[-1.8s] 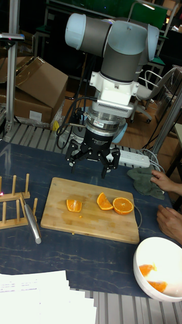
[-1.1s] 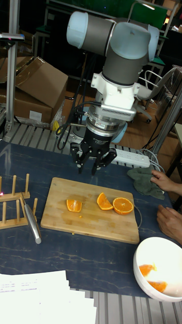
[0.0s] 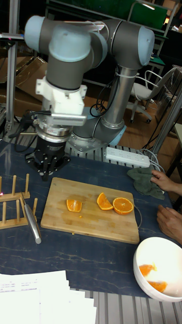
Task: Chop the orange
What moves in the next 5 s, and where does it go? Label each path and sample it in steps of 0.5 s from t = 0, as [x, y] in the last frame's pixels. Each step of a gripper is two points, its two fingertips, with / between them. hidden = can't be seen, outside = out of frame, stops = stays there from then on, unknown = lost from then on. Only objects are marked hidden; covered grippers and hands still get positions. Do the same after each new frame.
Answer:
black two-finger gripper: [44, 180]/[46, 181] [50, 180]/[53, 180] [57, 180]/[60, 180] [63, 179]/[66, 180] [67, 179]/[70, 179] [53, 184]/[58, 183] [34, 189]/[43, 188] [16, 195]/[28, 192] [18, 198]/[28, 195] [19, 200]/[28, 198] [21, 201]/[29, 199]

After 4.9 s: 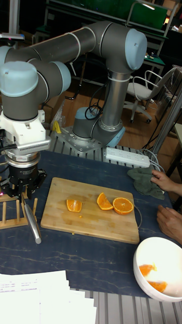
steel knife: [31, 221] [34, 211] [36, 202] [45, 203] [56, 207] [66, 211] [64, 214] [61, 216] [70, 209] [78, 204] [77, 206]
wooden peg rack: [16, 206] [15, 206] [15, 206] [15, 205] [16, 204] stops
black two-finger gripper: [20, 203]/[29, 201] [24, 195]/[30, 193] [27, 187]/[31, 186] [38, 187]/[41, 187] [51, 189]/[54, 189] [65, 192]/[68, 192] [63, 194]/[66, 195] [61, 197]/[65, 198] [70, 192]/[73, 192] [77, 188]/[80, 189] [76, 190]/[79, 191]

